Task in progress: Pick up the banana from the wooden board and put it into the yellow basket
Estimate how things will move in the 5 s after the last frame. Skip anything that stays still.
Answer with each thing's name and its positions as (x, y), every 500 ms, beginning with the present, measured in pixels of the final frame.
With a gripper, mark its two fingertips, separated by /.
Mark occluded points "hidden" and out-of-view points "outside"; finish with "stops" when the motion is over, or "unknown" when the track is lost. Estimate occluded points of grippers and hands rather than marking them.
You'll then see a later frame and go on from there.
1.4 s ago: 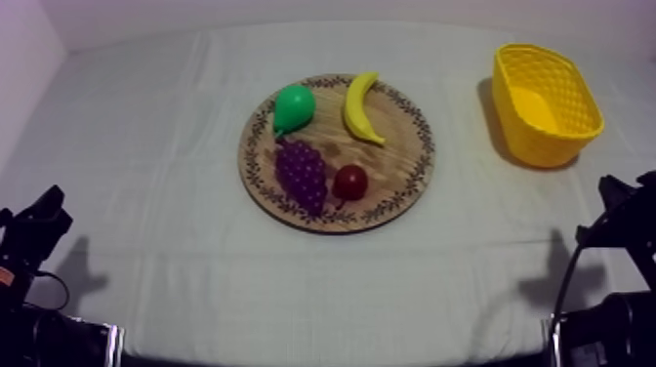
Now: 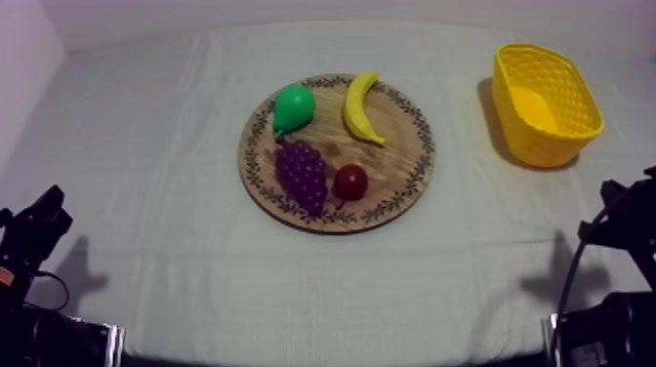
robot's right gripper: (605, 187)/(606, 187) (635, 112)/(636, 112) outside outside (409, 27)/(409, 27) (360, 86)/(361, 86) (344, 83)/(386, 82) (341, 76)/(407, 75) (341, 80)/(400, 77) (331, 108)/(384, 103) (339, 114)/(373, 110)

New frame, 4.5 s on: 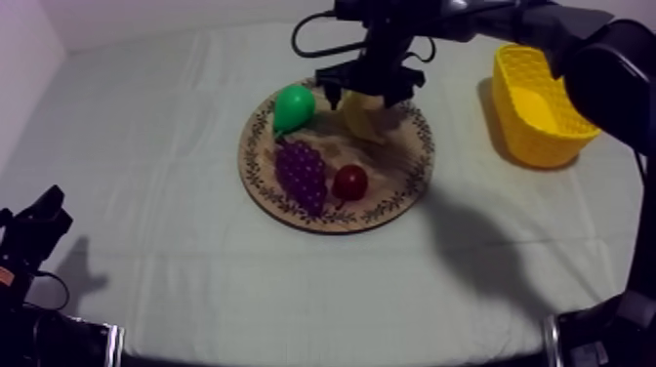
yellow banana: (360, 108) (361, 109) (366, 109) (402, 69) (490, 55) (542, 77) (545, 93) (538, 106) (531, 111) stops
robot's right gripper: (331, 108)/(384, 103) (339, 114)/(373, 110) (346, 113)/(368, 110) (371, 71)/(394, 69) (466, 41)/(489, 44) (533, 69)/(553, 74) (528, 92)/(549, 97) (529, 88)/(554, 95) (568, 85)/(575, 88) (603, 106)/(604, 106) (599, 173)/(599, 173)

